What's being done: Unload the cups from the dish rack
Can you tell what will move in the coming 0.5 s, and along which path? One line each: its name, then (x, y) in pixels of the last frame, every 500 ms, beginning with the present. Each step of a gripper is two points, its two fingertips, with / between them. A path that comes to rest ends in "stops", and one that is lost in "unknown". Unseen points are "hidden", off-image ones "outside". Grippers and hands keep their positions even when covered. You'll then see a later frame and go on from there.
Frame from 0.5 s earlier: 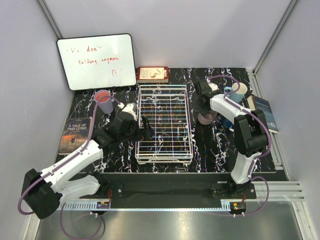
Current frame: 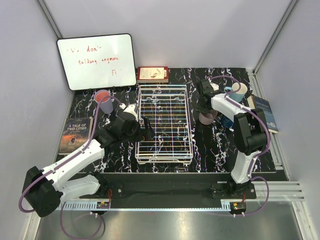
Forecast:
robot's right gripper: (200, 111)/(202, 112) (197, 99)/(207, 103)

